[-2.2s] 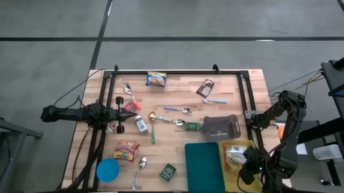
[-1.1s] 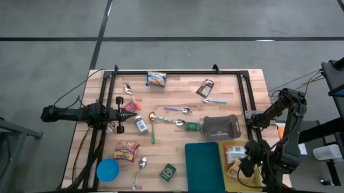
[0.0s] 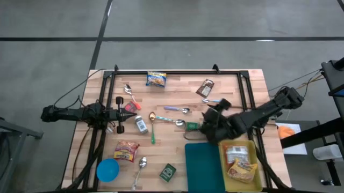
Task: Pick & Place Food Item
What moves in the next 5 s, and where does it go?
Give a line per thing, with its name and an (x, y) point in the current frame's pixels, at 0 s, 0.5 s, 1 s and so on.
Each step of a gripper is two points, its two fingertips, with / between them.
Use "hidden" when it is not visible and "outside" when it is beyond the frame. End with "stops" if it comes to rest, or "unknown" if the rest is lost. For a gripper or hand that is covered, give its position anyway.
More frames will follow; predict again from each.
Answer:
robot's right gripper: (202, 112)/(207, 105) (181, 102)/(185, 95) (172, 96)/(176, 91) (161, 95)/(165, 90) (159, 93)/(164, 89) (159, 88)/(164, 85) (156, 87)/(161, 84) (152, 95)/(155, 90) (158, 102)/(161, 95) (190, 105)/(193, 98) (198, 106)/(200, 99)

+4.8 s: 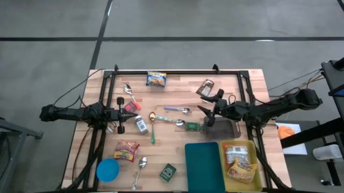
robot's left gripper: (138, 115)/(138, 115) (138, 115)/(138, 115) (138, 115)/(138, 115) (138, 115)/(138, 115) (138, 115)/(138, 115) (137, 110)/(137, 110) (146, 94)/(146, 94) (159, 85)/(160, 85) (157, 79)/(163, 80) (151, 77)/(157, 78) (151, 82)/(157, 82)

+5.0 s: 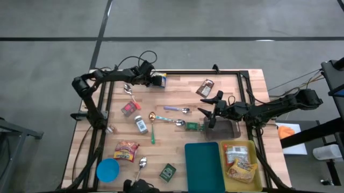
blue snack bag: (156, 79) (159, 84) (161, 89) (160, 89) (160, 89) (166, 95) (175, 105) (185, 114) (190, 121) stops
purple-handled spoon: (177, 109) (177, 109) (177, 109) (177, 109) (177, 109) (177, 109) (182, 113) (187, 119) (190, 125) stops
spoon with patterned teal handle: (170, 120) (170, 120) (170, 120) (170, 120) (170, 120) (170, 120) (170, 123) (171, 126) (173, 129) stops
green tea packet: (194, 127) (194, 127) (194, 127) (194, 127) (194, 127) (194, 127) (194, 127) (196, 129) (198, 133) stops
robot's left gripper: (151, 82)/(157, 82) (154, 85)/(160, 86) (162, 94)/(167, 95) (153, 82)/(159, 83) (153, 85)/(159, 86) (160, 91)/(166, 92) (171, 101)/(176, 104) (178, 112)/(182, 115) (183, 119)/(186, 123) (184, 117)/(187, 120) (180, 107)/(184, 113)

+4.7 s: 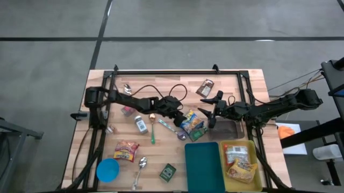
robot's left gripper: (183, 114)/(186, 118) (176, 107)/(179, 113) (152, 95)/(153, 104) (141, 92)/(142, 101) stops
robot's right gripper: (197, 108)/(200, 100) (197, 108)/(200, 100) (197, 108)/(200, 100) (197, 108)/(200, 100) (197, 108)/(200, 100) (197, 108)/(200, 100) (197, 108)/(200, 100) (197, 108)/(200, 100) (197, 108)/(200, 100) (197, 107)/(200, 100) (190, 114)/(191, 106)

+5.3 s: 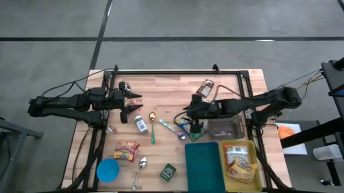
blue snack bag: (190, 122) (190, 122) (190, 122) (190, 122) (190, 122) (190, 121) (190, 120) hidden hidden hidden (207, 118)
robot's right gripper: (182, 118)/(183, 110) (176, 121)/(177, 114) (177, 126)/(177, 119) (176, 127)/(176, 120) (176, 126)/(176, 119) (178, 125)/(179, 119) (179, 120)/(179, 120) (180, 117)/(180, 117) (189, 112)/(189, 112) (194, 108)/(194, 108) (202, 112)/(202, 112)

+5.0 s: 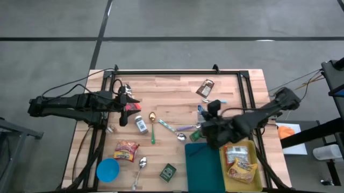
blue snack bag: (207, 118) (221, 133) (235, 151) (242, 157) stops
robot's right gripper: (202, 112)/(202, 112) (218, 130)/(218, 129) (236, 151)/(236, 151) (244, 155)/(244, 155) (248, 151)/(248, 151) (247, 149)/(247, 149) (244, 150)/(248, 145) (237, 148)/(243, 140) (223, 131)/(229, 122) (207, 118)/(212, 109) (202, 110)/(205, 101)

